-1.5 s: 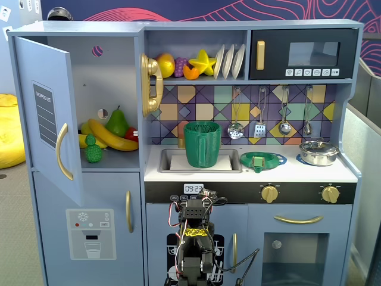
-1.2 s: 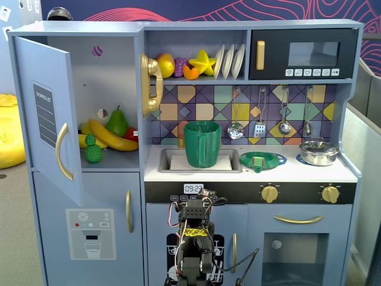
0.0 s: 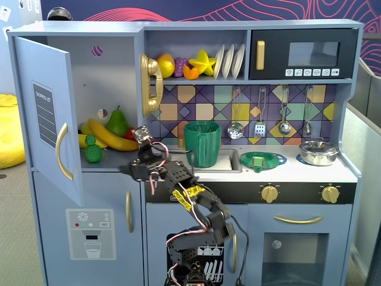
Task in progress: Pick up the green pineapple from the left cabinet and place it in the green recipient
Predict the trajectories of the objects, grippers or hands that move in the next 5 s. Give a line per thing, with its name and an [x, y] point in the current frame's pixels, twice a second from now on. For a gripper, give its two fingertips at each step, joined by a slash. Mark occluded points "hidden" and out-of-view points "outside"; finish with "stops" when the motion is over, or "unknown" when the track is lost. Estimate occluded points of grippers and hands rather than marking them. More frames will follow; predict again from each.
green toy pineapple: [93, 150] [93, 150] [93, 150] [93, 150] [93, 150] [94, 149] [95, 148] [95, 145] [110, 133] [136, 126] hidden
gripper: [127, 152]/[121, 154] [112, 141]/[96, 146] [106, 140]/[86, 145] [106, 143]/[86, 148] [106, 141]/[86, 146] [103, 137]/[84, 142] [102, 137]/[89, 140] [98, 137]/[92, 138] [109, 122]/[104, 126] [167, 107]/[161, 109] [213, 93]/[207, 94]

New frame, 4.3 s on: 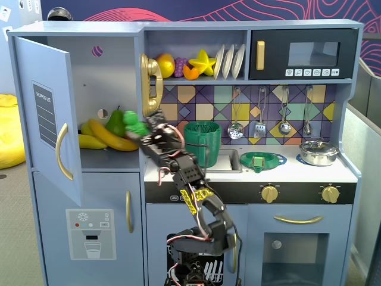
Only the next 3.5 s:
gripper: [142, 111]/[136, 114] [200, 97]/[194, 98] [214, 96]/[208, 96] [210, 99]/[199, 99] [205, 98]/[192, 99] [206, 171]/[197, 170] [200, 247]/[193, 246] [200, 252]/[193, 249]

